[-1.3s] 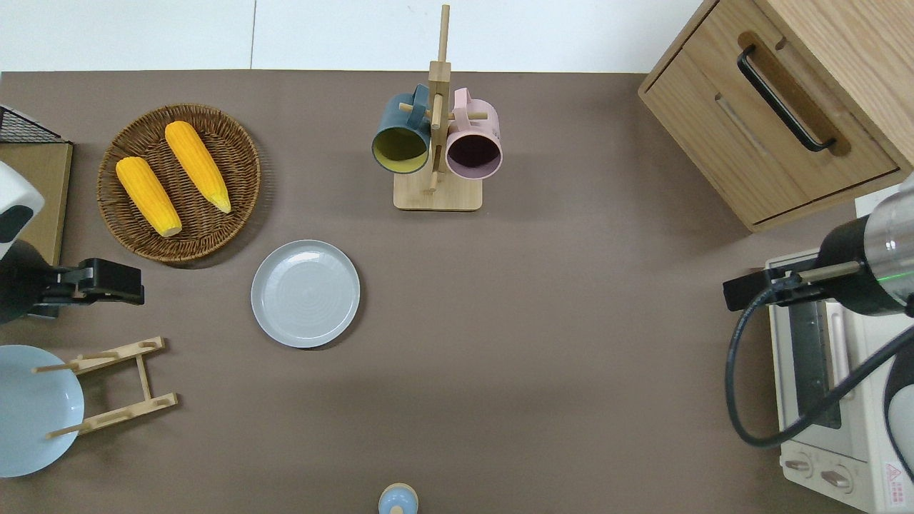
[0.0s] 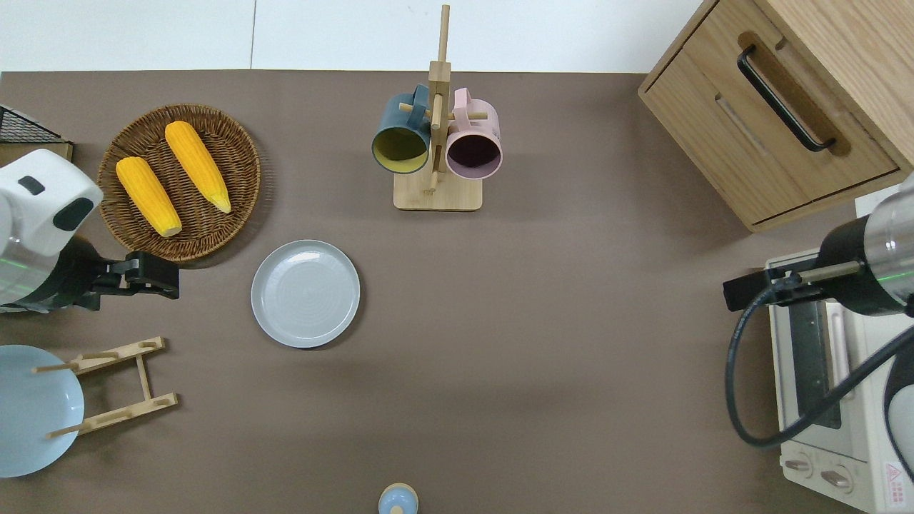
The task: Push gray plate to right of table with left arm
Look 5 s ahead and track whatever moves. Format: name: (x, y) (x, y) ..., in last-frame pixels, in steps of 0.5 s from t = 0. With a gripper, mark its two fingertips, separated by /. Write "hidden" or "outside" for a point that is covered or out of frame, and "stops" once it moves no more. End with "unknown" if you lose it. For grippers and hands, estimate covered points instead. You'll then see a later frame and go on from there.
gray plate: (306, 293) (306, 293) (306, 293) (306, 293) (306, 293) (307, 292) (310, 289) (314, 284) (327, 278) (363, 283) (427, 311)
robot's left gripper: (174, 292)/(100, 304) (235, 276)/(174, 289) (265, 283)/(211, 296) (277, 283)/(228, 295) (282, 284)/(233, 297) (278, 288)/(249, 295) (267, 291)/(260, 293) (271, 291)/(268, 292) (280, 291)/(277, 292) (318, 300)/(315, 301) (386, 324)/(384, 325)

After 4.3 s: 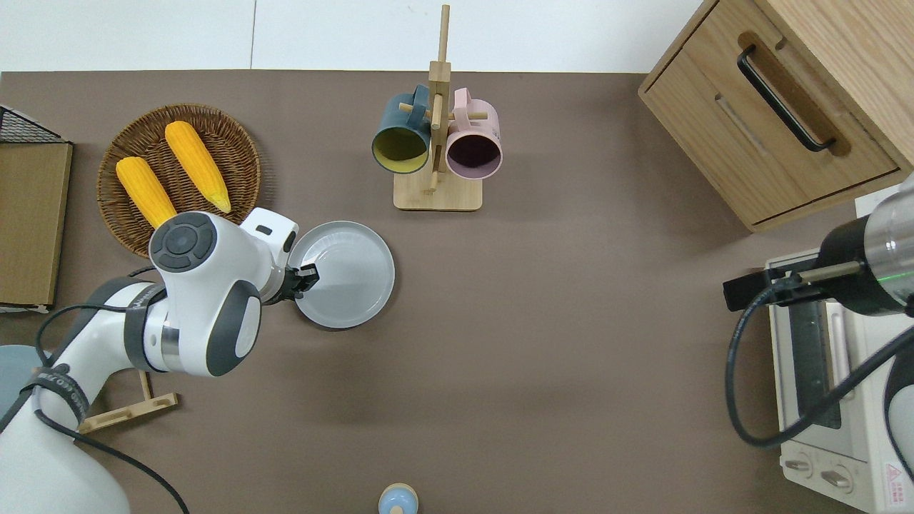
gray plate: (341, 274) (406, 301) (470, 329) (516, 348) (526, 351) (534, 354) stops
robot's left gripper: (298, 294)/(295, 295) (363, 315)/(360, 316) (432, 349)/(429, 351) (487, 384)/(485, 385) (496, 383)/(491, 386) (507, 375)/(473, 397) (499, 365)/(444, 387) (413, 340)/(340, 358) (260, 330)/(174, 339) (149, 321)/(60, 324) (112, 318)/(22, 320)

